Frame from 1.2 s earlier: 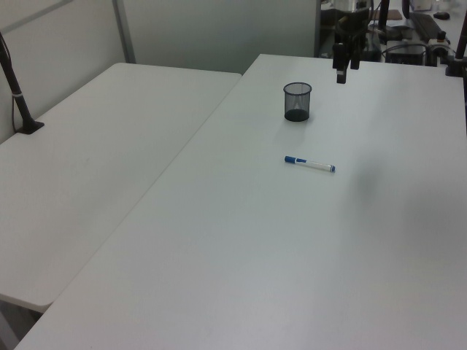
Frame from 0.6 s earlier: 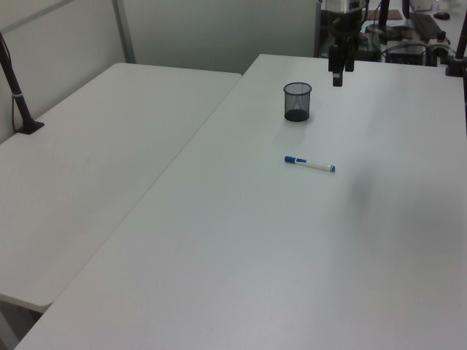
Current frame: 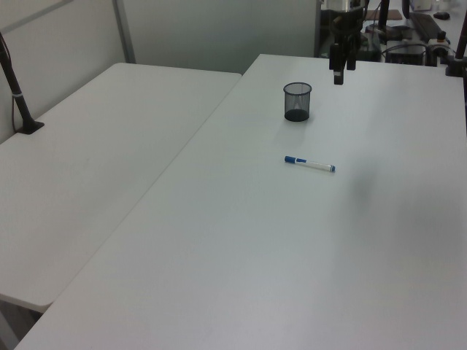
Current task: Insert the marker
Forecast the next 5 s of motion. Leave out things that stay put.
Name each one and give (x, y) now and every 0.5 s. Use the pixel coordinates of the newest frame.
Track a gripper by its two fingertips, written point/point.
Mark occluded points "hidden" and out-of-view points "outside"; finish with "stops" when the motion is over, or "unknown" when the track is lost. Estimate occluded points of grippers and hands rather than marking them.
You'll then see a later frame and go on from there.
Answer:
gripper: (351, 70)/(339, 83) (335, 87)/(323, 101) (315, 108)/(302, 122) (305, 129)/(293, 143) (296, 151)/(287, 164) (291, 156)/(286, 163) (288, 156)/(284, 161) (284, 149)/(281, 153) (288, 149)/(281, 160) (289, 160)/(284, 168) (289, 162)/(287, 165)

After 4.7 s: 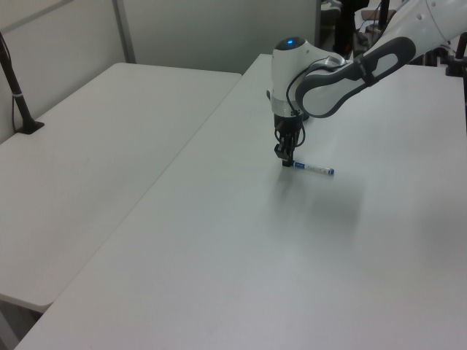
blue and white marker: (309, 167) (307, 155) (302, 120) (294, 82) (289, 61) (291, 64) (296, 79) (295, 95) stops
gripper: (289, 162)/(286, 165) (291, 161)/(289, 164) (285, 113)/(283, 116) (277, 63)/(274, 64) (277, 31)/(273, 32) (287, 42)/(283, 43) (291, 63)/(287, 64) (292, 63)/(280, 67) (294, 68)/(273, 72) (317, 83)/(295, 94) (341, 82)/(325, 95)

